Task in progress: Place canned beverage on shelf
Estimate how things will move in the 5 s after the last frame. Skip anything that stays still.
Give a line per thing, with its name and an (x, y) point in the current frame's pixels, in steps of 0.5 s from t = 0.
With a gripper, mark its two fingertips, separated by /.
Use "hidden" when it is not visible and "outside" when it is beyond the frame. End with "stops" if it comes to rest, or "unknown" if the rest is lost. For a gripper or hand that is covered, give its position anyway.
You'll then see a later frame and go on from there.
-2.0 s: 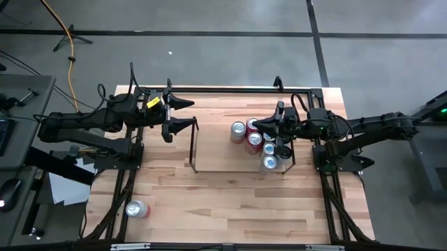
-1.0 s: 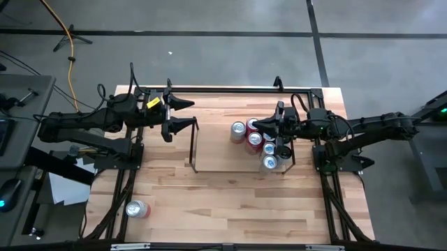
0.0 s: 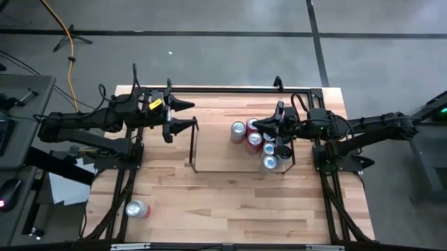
silver and pink beverage can: (138, 210) (138, 210) (138, 210) (138, 210) (138, 210) hidden hidden (159, 201) (190, 158) (209, 139) (209, 143)
robot's left gripper: (195, 105)/(196, 119) (196, 113)/(197, 123) (174, 168)/(179, 174) (132, 198)/(144, 205) (126, 204)/(139, 211) (128, 205)/(141, 213) (131, 206)/(140, 212) (143, 202)/(148, 209) (183, 144)/(184, 151) (206, 131)/(209, 141) (205, 136)/(208, 146)

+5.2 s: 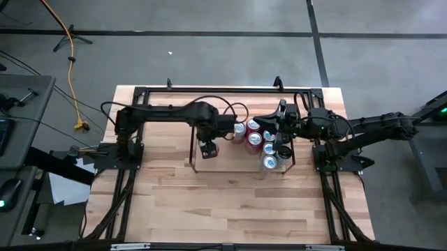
silver and pink beverage can: (209, 145) (210, 146) (210, 146) (210, 146) (210, 146) (210, 146) (210, 146) (211, 146) (219, 144) stops
robot's left gripper: (206, 138)/(208, 148) (205, 139)/(207, 149) (207, 138)/(209, 150) (208, 133)/(211, 148) (203, 125)/(207, 142) (199, 136)/(200, 144) (201, 142)/(201, 142) (197, 144)/(197, 144) (204, 140)/(204, 140) (204, 136)/(204, 136) (210, 133)/(210, 133)

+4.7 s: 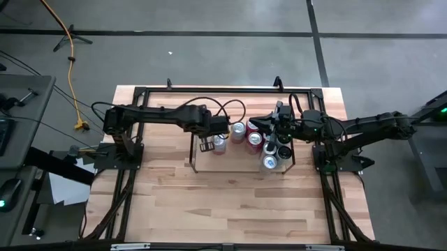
silver and pink beverage can: (219, 144) (219, 144) (224, 147) (227, 149) (227, 149) (231, 148) (235, 147) (235, 147) (237, 147) stops
robot's left gripper: (206, 130)/(206, 130) (210, 135)/(210, 135) (212, 144)/(212, 144) (216, 151)/(216, 151) (215, 144)/(215, 144) (223, 144)/(223, 144) (227, 142)/(227, 142) (218, 145)/(218, 145) (225, 146)/(225, 146) (230, 143)/(230, 143) (214, 132)/(214, 132)

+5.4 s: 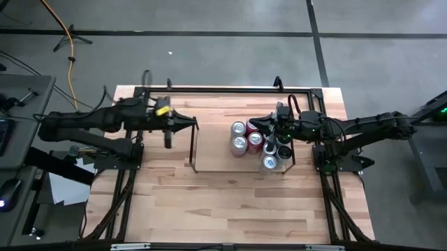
robot's left gripper: (196, 121)/(196, 121) (186, 116)/(186, 116) stops

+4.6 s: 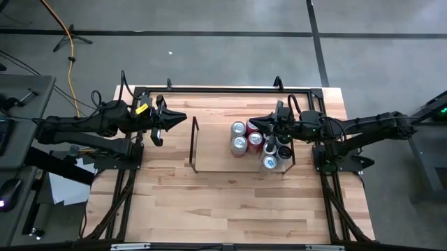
robot's right gripper: (250, 120)/(250, 120) (250, 120)/(250, 120) (250, 120)/(250, 120) (250, 120)/(250, 120) (250, 120)/(250, 120) (250, 120)/(250, 120) (250, 120)/(250, 120) (250, 117)/(253, 112) (250, 117)/(257, 107) (251, 116)/(253, 113) (250, 121)/(250, 120)

